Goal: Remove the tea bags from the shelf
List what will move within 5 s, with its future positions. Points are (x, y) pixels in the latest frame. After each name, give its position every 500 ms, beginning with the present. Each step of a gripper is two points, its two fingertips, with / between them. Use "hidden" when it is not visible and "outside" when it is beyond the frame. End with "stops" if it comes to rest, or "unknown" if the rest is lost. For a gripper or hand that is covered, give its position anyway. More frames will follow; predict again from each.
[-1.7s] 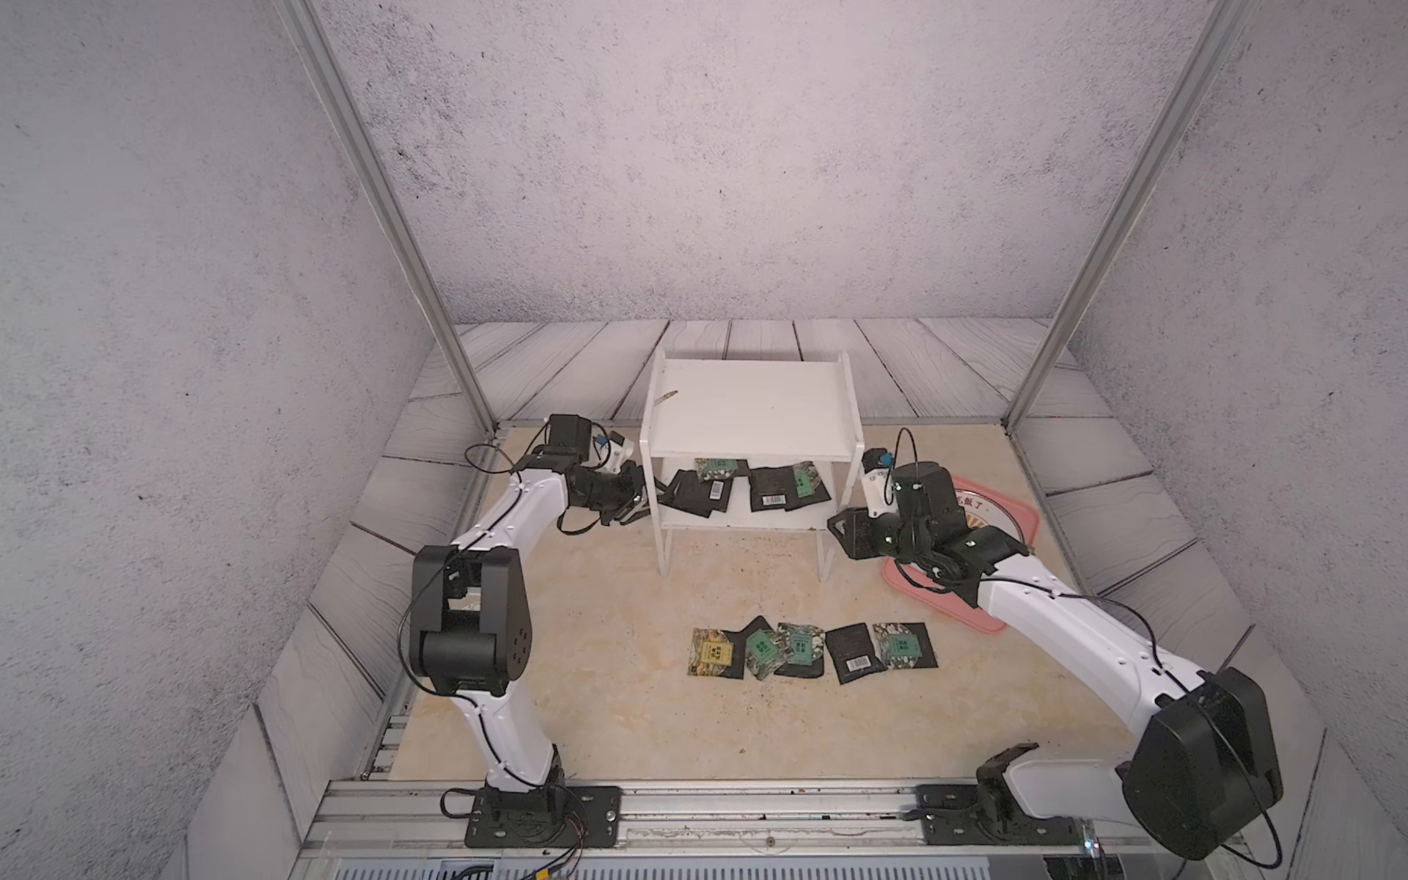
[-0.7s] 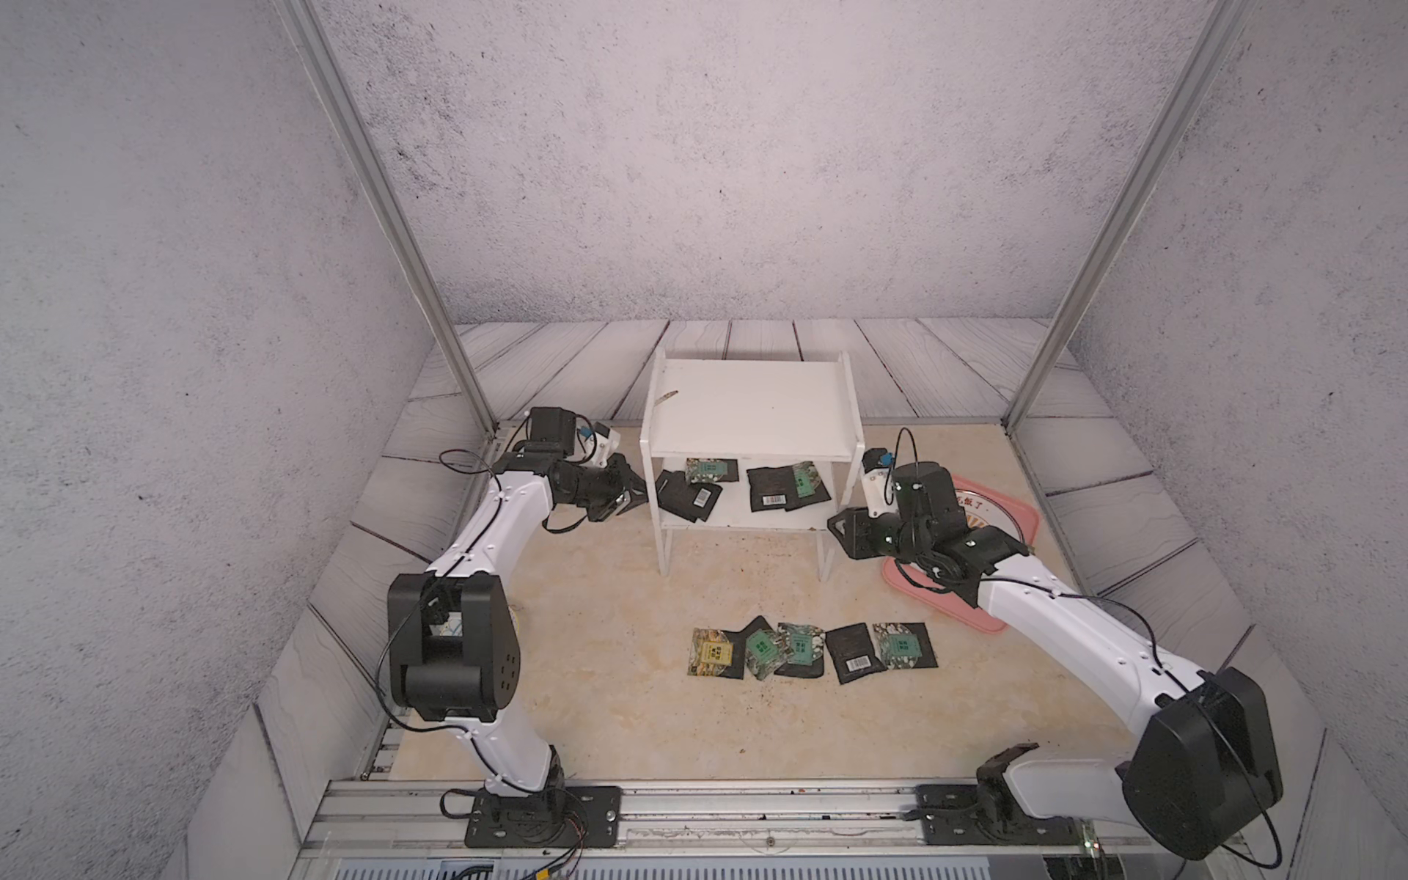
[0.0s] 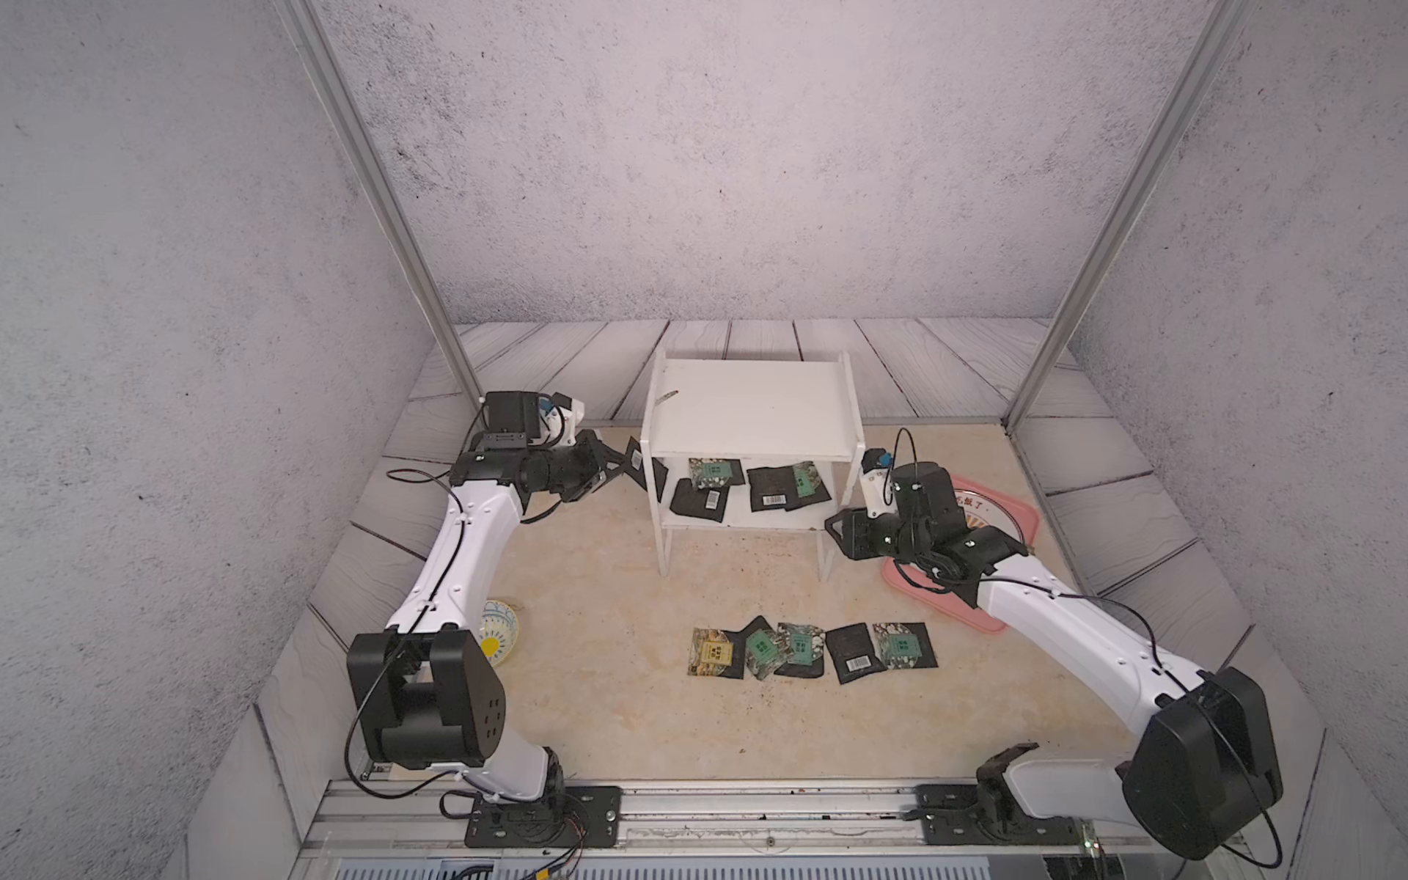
black tea bag with barcode: (645, 469) (622, 511) (624, 564) (669, 614) (684, 628) (690, 638) (689, 649) stops
robot's left gripper: (628, 462)/(629, 461) (600, 487)/(601, 487) (603, 555)/(604, 554) (658, 612)/(659, 611) (674, 620)/(675, 619) (673, 637)/(674, 636) (657, 657)/(671, 647) (645, 658)/(668, 642) (639, 607)/(665, 593) (611, 547)/(636, 527) (627, 512)/(647, 491)
robot's right gripper: (825, 524)/(842, 522) (825, 525)/(848, 522) (834, 521)/(860, 517) (847, 535)/(875, 532) (851, 546)/(879, 543) (851, 549)/(879, 547) (851, 549)/(879, 547) (851, 550)/(879, 548) (848, 549)/(878, 547) (840, 529)/(870, 526) (831, 508)/(858, 505)

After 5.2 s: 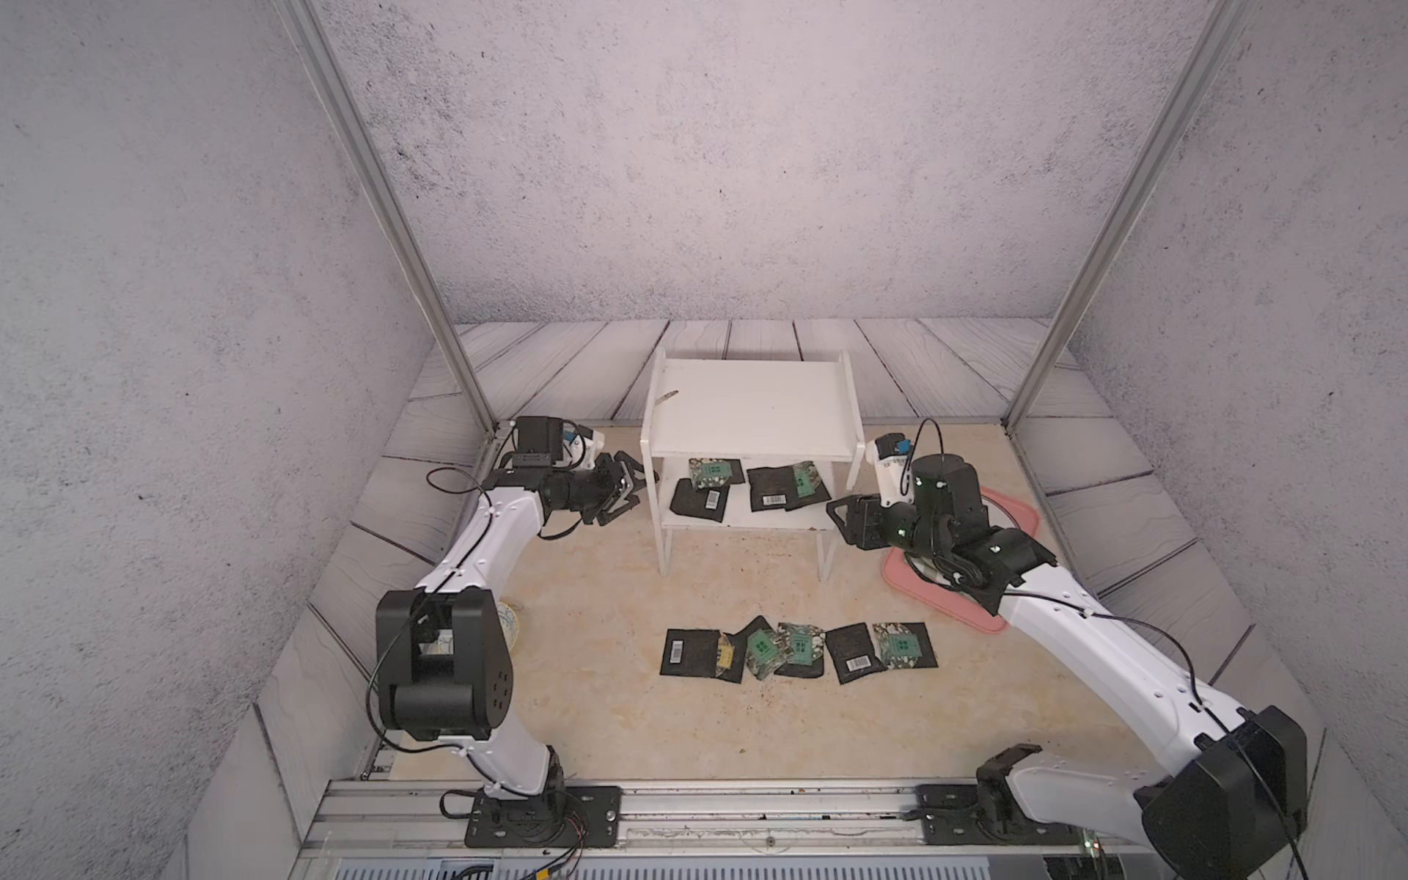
black tea bag with barcode: (700, 499) (700, 499) (700, 499) (685, 500) (675, 501) (660, 496) (629, 477) (617, 512) (634, 581) (652, 624) (660, 639)
robot's left gripper: (638, 499)/(657, 476) (662, 508)/(682, 486) (666, 514)/(684, 498) (655, 505)/(663, 498) (650, 502)/(651, 501) (637, 494)/(638, 493) (605, 472)/(606, 472) (594, 504)/(595, 504) (610, 580)/(611, 579) (635, 627)/(636, 626) (643, 634)/(644, 633)

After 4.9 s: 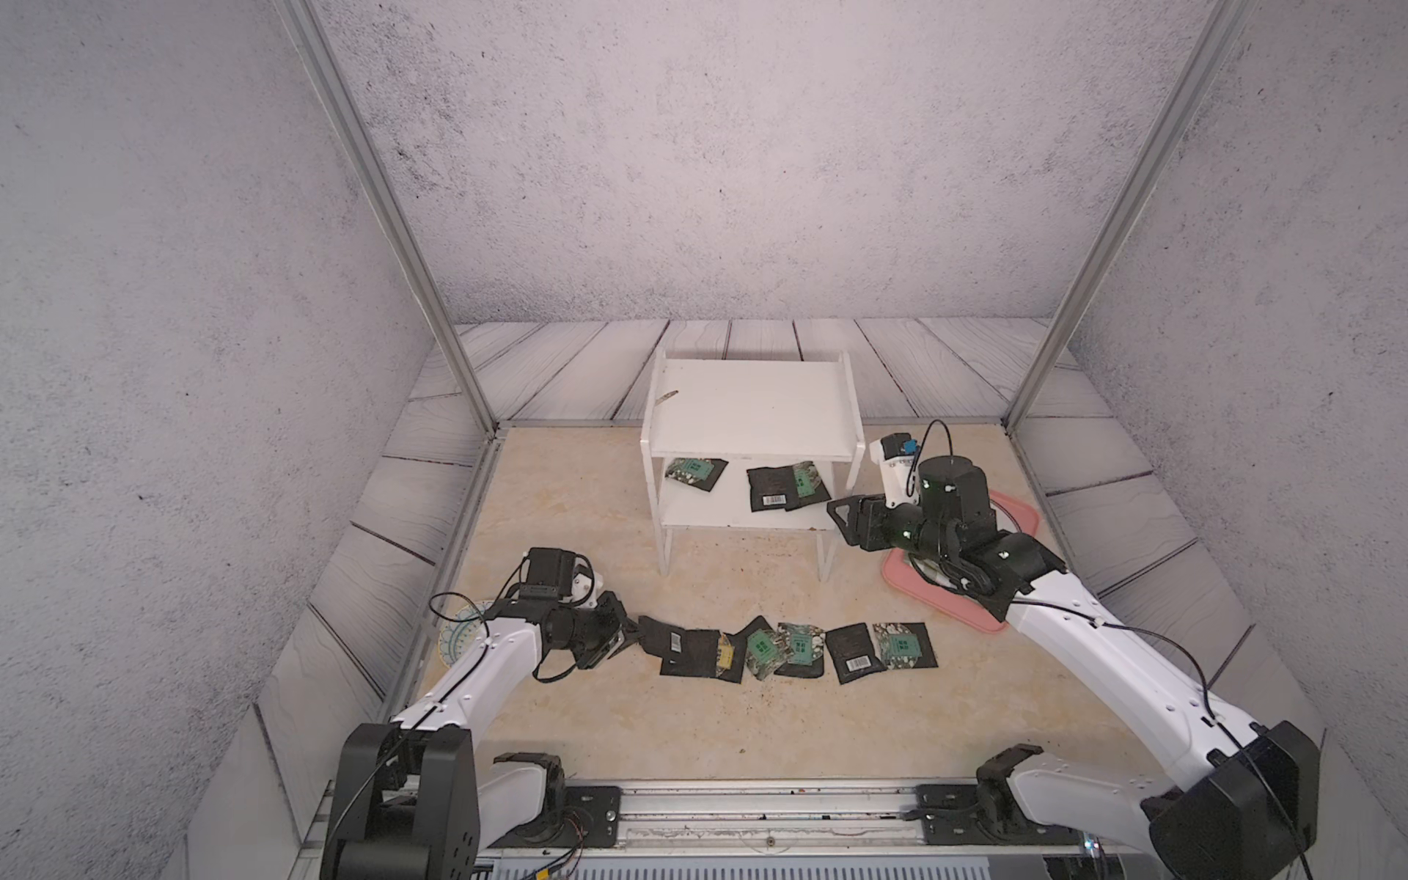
robot's left gripper: (643, 634)/(644, 633) (641, 643)/(643, 640) (624, 648)/(640, 635) (622, 624)/(640, 609) (620, 587)/(641, 571) (617, 558)/(639, 541) (614, 524)/(635, 507) (620, 500)/(642, 478) (644, 483)/(665, 457) (670, 479)/(689, 457) (674, 480)/(683, 469)
robot's right gripper: (828, 506)/(858, 503) (829, 511)/(859, 508) (830, 512)/(860, 509) (831, 513)/(861, 510) (833, 516)/(860, 513) (837, 508)/(859, 505) (843, 488)/(861, 486) stops

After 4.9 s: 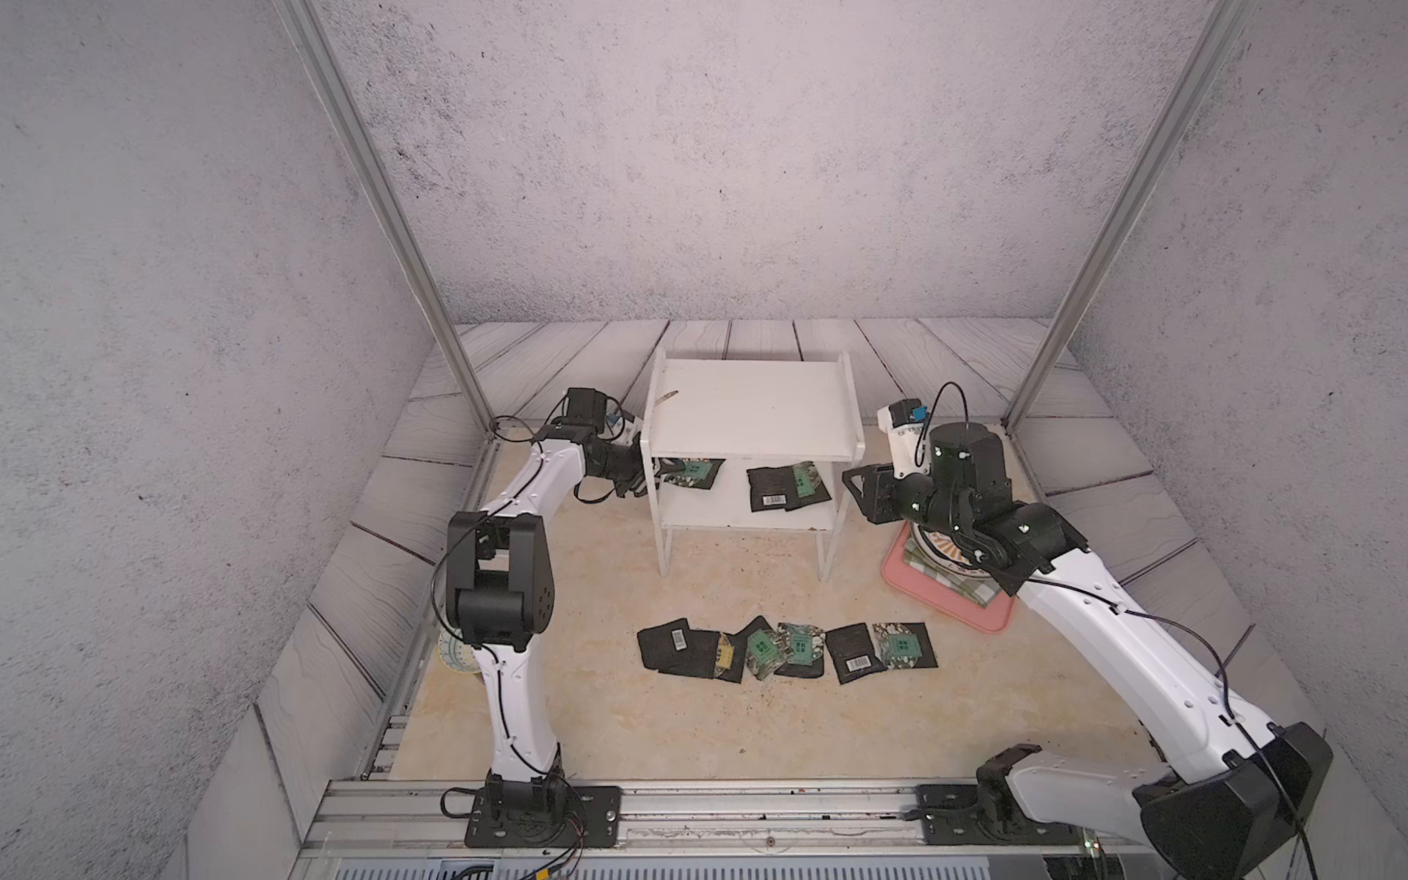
green and black tea bag: (691, 471) (688, 477) (686, 483) (684, 489) (680, 491) (677, 493) (670, 495) (659, 503) (646, 514) (627, 556) (616, 611)
robot's left gripper: (674, 480)/(685, 467) (672, 489)/(680, 480) (667, 491)/(674, 483) (662, 493)/(669, 485) (662, 495)/(668, 488) (657, 501)/(668, 488) (642, 508)/(653, 499) (643, 507)/(645, 506) (629, 513)/(630, 513) (606, 545)/(607, 544) (605, 612)/(606, 611)

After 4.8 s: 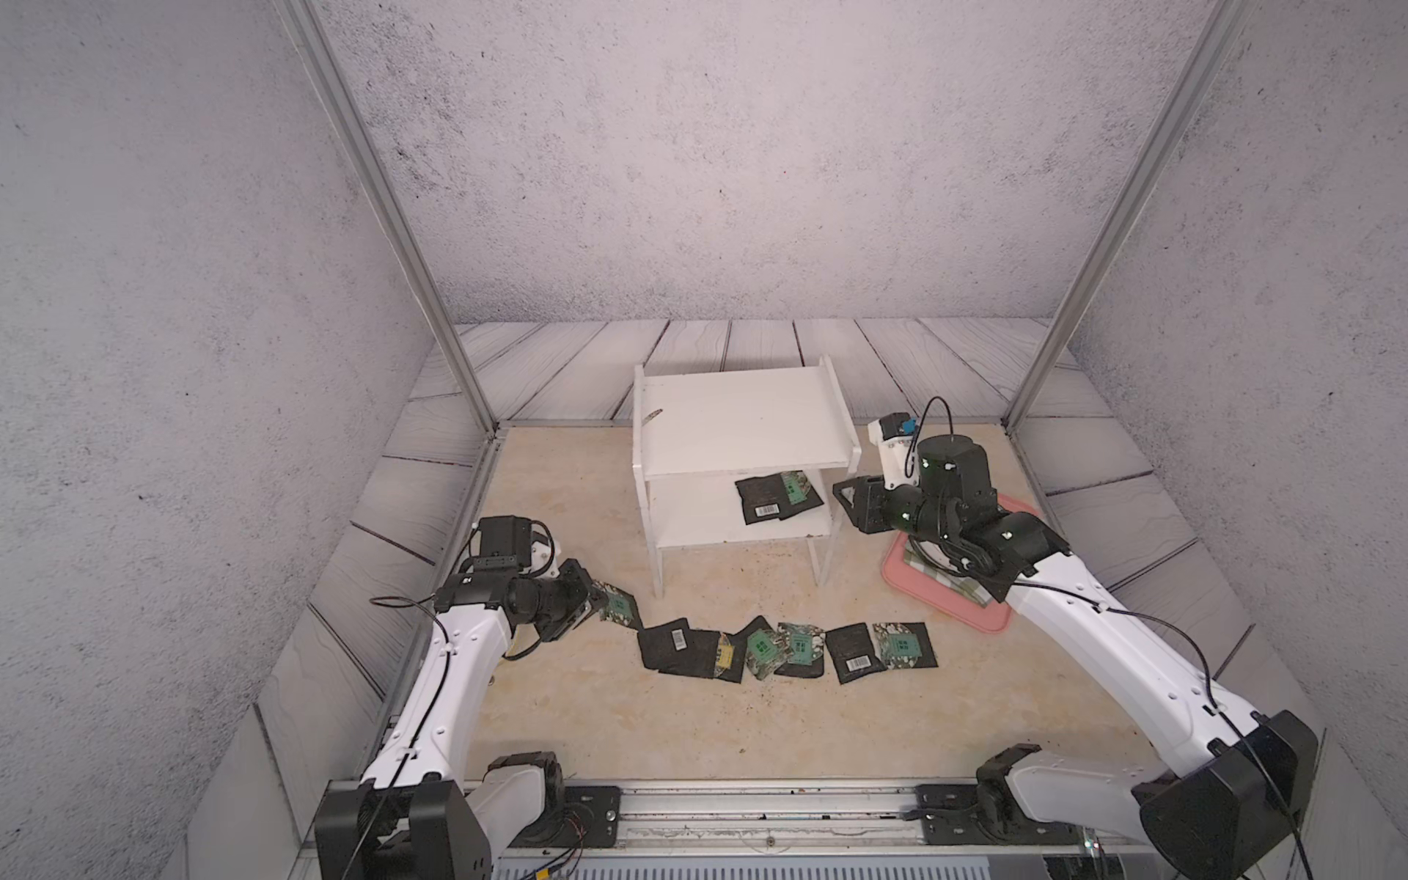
green and black tea bag: (616, 605) (617, 620) (618, 635) (616, 649) stops
robot's left gripper: (605, 600)/(606, 599) (607, 620)/(608, 619) (602, 631)/(604, 629) (590, 643)/(603, 629) (579, 623)/(603, 599) (578, 552)/(606, 528) (592, 495)/(618, 466) (612, 469)/(637, 444) (618, 477)/(642, 454) stops
robot's right gripper: (835, 488)/(854, 486) (835, 489)/(854, 487) (834, 489)/(854, 488) (834, 491)/(855, 489) (839, 498)/(867, 495) (861, 488)/(901, 490) (906, 459)/(944, 481) (871, 473)/(901, 499) (838, 462)/(866, 491) (809, 477)/(835, 501) (804, 490)/(826, 508)

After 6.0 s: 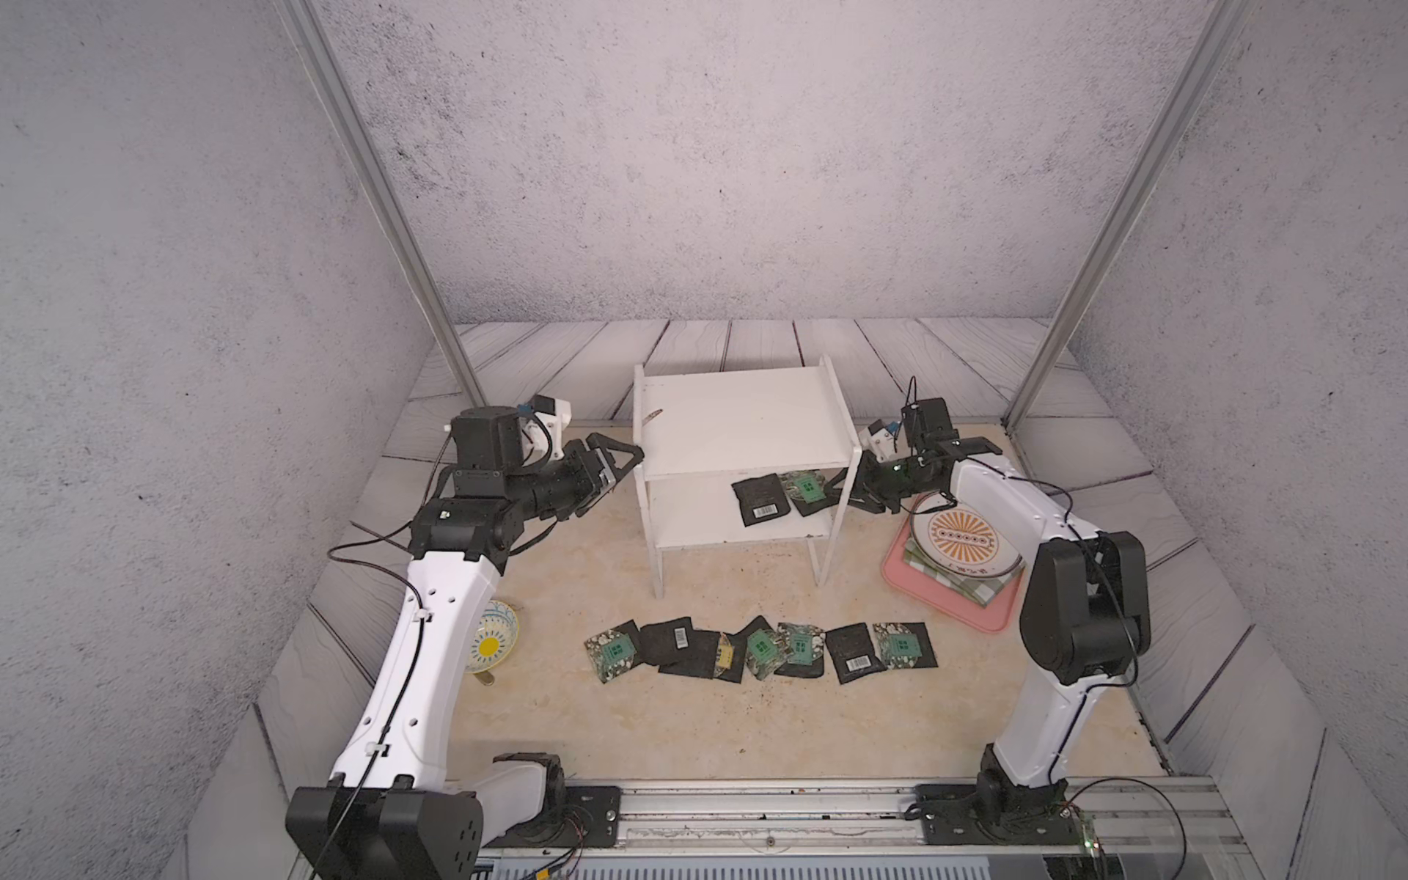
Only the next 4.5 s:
green and black tea bag: (812, 491) (831, 503) (839, 515) (838, 517) (838, 517) (838, 517) (840, 527) (844, 554) (855, 583) (858, 590)
robot's right gripper: (825, 489)/(836, 498) (834, 495)/(840, 499) (832, 492)/(844, 503) (849, 501)/(865, 512) (841, 506)/(860, 516) (823, 508)/(835, 515) (823, 515)/(835, 522) (835, 542)/(848, 549) (851, 579)/(867, 587) (853, 536)/(874, 546)

